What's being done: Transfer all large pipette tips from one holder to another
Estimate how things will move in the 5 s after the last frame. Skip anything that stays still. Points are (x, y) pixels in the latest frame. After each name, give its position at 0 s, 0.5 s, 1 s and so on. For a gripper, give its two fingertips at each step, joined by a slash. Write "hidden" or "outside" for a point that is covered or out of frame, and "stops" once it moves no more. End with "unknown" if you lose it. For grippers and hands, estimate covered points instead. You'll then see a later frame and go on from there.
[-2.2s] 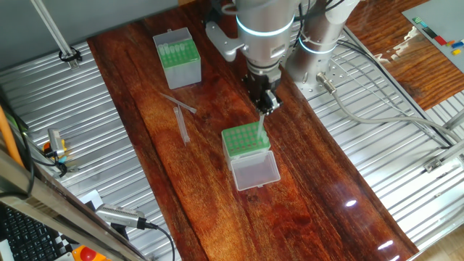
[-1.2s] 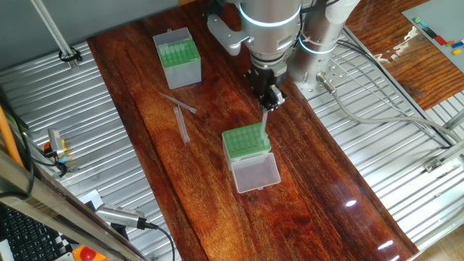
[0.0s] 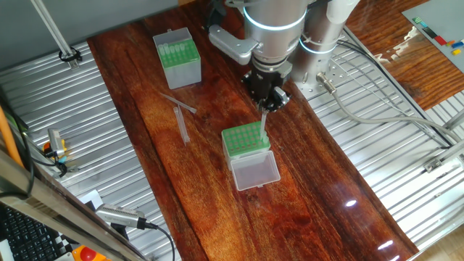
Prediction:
clear pipette tip: (263, 125) (258, 117) (252, 107) (246, 114) (236, 118) (230, 118) (228, 119) stops
gripper: (265, 110)/(262, 108) (265, 109)/(262, 108) (254, 94)/(251, 93) (249, 88)/(246, 87) (230, 74)/(226, 72) (217, 65)/(215, 64) (219, 65)/(213, 63) (225, 67)/(218, 65) (244, 74)/(238, 71) (245, 76)/(238, 73) (268, 94)/(258, 92)

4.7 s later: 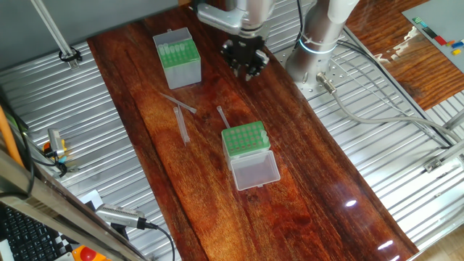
gripper: (247, 77)/(240, 75) (275, 99)/(262, 96) (281, 101)/(267, 99) (274, 113)/(260, 112) (274, 118)/(261, 118) (274, 121)/(260, 120) (270, 132)/(257, 131) (271, 130)/(258, 130) (272, 130)/(259, 129) (271, 130)/(259, 129) (268, 130)/(261, 130)

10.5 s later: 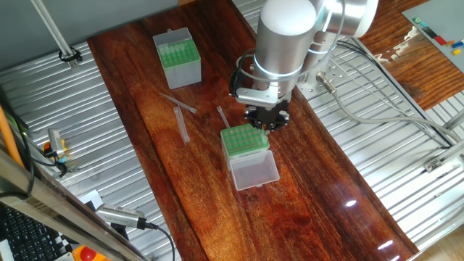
clear pipette tip: (261, 144) (261, 144) (266, 131) (269, 123) (269, 122) (269, 121) (270, 118) (271, 113) (268, 107) (251, 95) (243, 88)
gripper: (265, 132)/(262, 131) (265, 132)/(262, 131) (273, 114)/(270, 114) (274, 106)/(270, 106) (273, 107)/(270, 107) (274, 106)/(270, 106) (276, 100)/(273, 99) (276, 96)/(272, 96) (276, 95)/(273, 95) (253, 78)/(250, 77) (244, 73)/(241, 73)

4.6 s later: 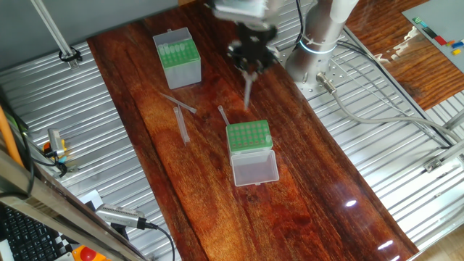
clear pipette tip: (248, 92) (242, 87) (223, 70) (207, 56) (191, 43) (184, 36) (174, 32) stops
gripper: (249, 74)/(246, 74) (244, 72)/(241, 72) (221, 52)/(218, 51) (211, 44)/(208, 44) (193, 30)/(190, 29) (184, 21)/(181, 21) (175, 18)/(172, 17) (177, 20)/(174, 19) stops

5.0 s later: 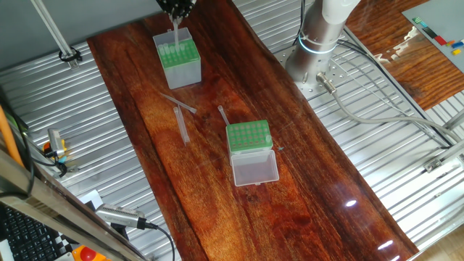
clear pipette tip: (176, 35) (177, 35) (176, 40) (175, 42) (175, 56) (175, 64) stops
gripper: (178, 23)/(175, 22) (179, 23)/(177, 22) (177, 28)/(175, 28) (175, 32)/(172, 31) (177, 32)/(171, 31) (184, 31)/(166, 26) (183, 32)/(166, 26) (181, 35)/(173, 32) (197, 57)/(191, 55) (208, 75)/(206, 75) (226, 101)/(221, 99)

